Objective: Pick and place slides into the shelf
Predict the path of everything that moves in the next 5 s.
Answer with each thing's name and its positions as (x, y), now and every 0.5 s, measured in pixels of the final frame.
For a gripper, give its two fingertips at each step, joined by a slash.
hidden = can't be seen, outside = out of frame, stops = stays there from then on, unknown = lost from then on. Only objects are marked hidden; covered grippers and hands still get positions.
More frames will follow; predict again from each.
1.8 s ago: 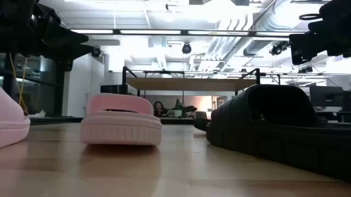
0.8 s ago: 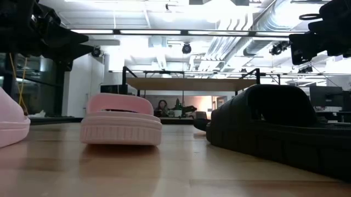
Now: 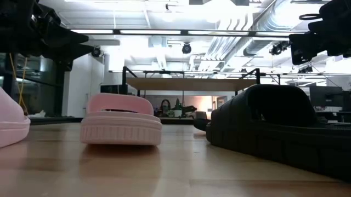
robot's left gripper: (94, 49)/(90, 42) (94, 49)/(90, 42) (94, 49)/(90, 42) (94, 49)/(90, 42) (94, 47)/(90, 39) (94, 47)/(90, 40) (94, 48)/(90, 40) (95, 47)/(92, 40) (95, 39)/(93, 32) (93, 27)/(90, 17) (95, 6)/outside
robot's right gripper: (307, 29)/(290, 39) (307, 29)/(290, 39) (307, 29)/(290, 39) (307, 29)/(290, 39) (307, 29)/(290, 39) (307, 29)/(290, 39) (307, 29)/(290, 39) (306, 29)/(289, 40) (298, 33)/(284, 43) (289, 32)/(278, 42) outside/(280, 8)

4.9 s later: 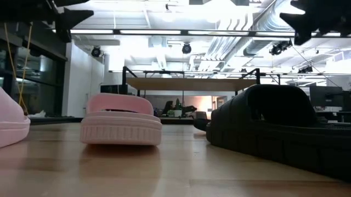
robot's left gripper: (94, 10)/outside outside outside stops
robot's right gripper: (289, 4)/(279, 14) outside (246, 14)/(244, 16) (250, 29)/(246, 25) (261, 45)/(252, 37) (271, 79)/(262, 69) (263, 95)/(254, 82) (258, 107)/(249, 94) (248, 114)/(241, 100) (243, 114)/(236, 101) (241, 114)/(236, 102)

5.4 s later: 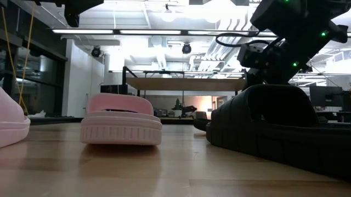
black slide sandal: (251, 118) (251, 118) (251, 100) (250, 82) (244, 62) (231, 46) (224, 40) (223, 41) (222, 44) (222, 49) (224, 54)
robot's right gripper: (241, 114)/(237, 106) (239, 111)/(239, 111) (238, 110)/(238, 109) (230, 84)/(230, 84) (225, 56)/(225, 55) (220, 41)/(220, 41) (218, 35)/(218, 35) (220, 37)/(220, 37) (221, 41)/(221, 41) (224, 49)/(224, 49) (225, 54)/(225, 54)

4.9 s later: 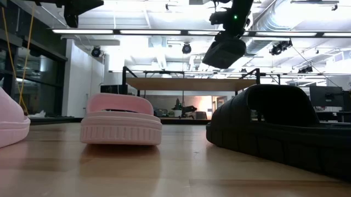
black slide sandal: (224, 53) (224, 61) (229, 62) (230, 63) (229, 65) (231, 71) (232, 73) stops
robot's right gripper: (226, 52)/(226, 52) (226, 59)/(226, 59) (229, 61)/(229, 61) (231, 64)/(231, 64) (231, 65)/(231, 65) (231, 71)/(231, 71) (231, 72)/(231, 72) (234, 73)/(234, 73) (236, 73)/(236, 73) (234, 76)/(235, 73) (232, 74)/(233, 71)

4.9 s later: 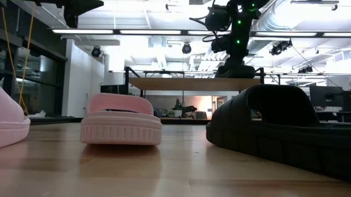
robot's left gripper: (104, 2)/outside (104, 2)/outside (104, 2)/outside (104, 2)/outside (104, 2)/outside (104, 2)/outside (104, 2)/outside outside (122, 18)/(118, 4) outside outside
robot's right gripper: (233, 75)/(233, 71) (233, 75)/(234, 71) (234, 75)/(235, 70) (235, 66)/(237, 62) (227, 60)/(228, 60) (216, 44)/(215, 49) (216, 33)/(213, 38) (215, 20)/(213, 26) (220, 9)/(218, 16) (217, 19)/(214, 25) (232, 27)/(227, 34)

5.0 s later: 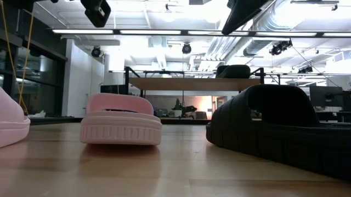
robot's right gripper: (232, 27)/(227, 34) (258, 10)/(246, 20) (274, 35)/(258, 41) (299, 48)/(276, 53) (290, 54)/(265, 53) (296, 62)/(271, 58) (303, 84)/(277, 74) (290, 84)/(268, 73) (280, 107)/(263, 93) (268, 108)/(254, 95) (263, 103)/(261, 101)

